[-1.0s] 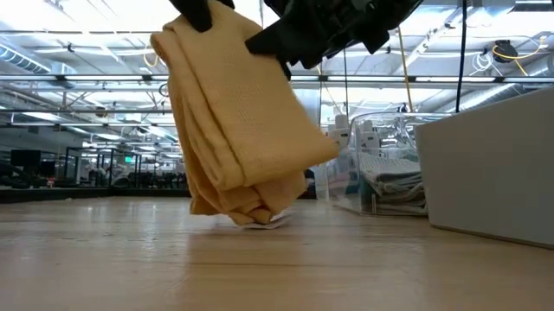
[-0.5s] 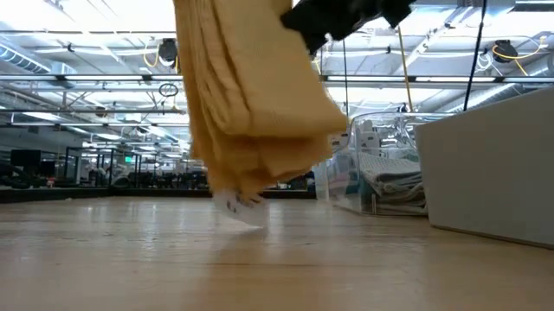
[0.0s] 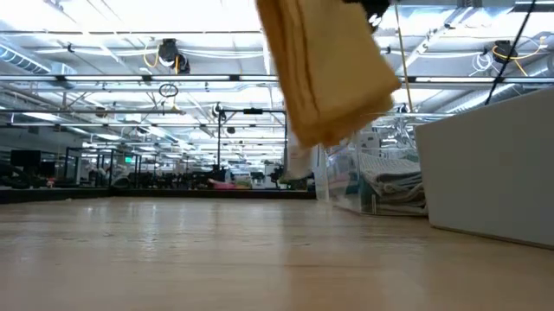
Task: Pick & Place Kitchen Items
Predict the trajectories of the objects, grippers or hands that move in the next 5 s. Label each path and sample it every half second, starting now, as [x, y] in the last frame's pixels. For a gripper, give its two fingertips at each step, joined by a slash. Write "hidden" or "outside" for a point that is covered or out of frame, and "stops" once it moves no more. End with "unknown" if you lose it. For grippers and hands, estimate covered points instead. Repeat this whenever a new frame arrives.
folded yellow towel: [322, 48] [406, 37] [410, 92] [388, 142] [389, 150] [391, 159] [391, 164] stops
robot's left gripper: outside outside outside outside outside outside [149, 41]/[146, 36] [146, 72]/[143, 69] stops
robot's right gripper: [340, 2]/[340, 2] outside [411, 50]/[411, 50] [397, 124]/[397, 125] [402, 109]/[402, 113] [446, 50]/[443, 57] [438, 55]/[436, 61] [417, 91]/[416, 96] [417, 108]/[416, 112] stops

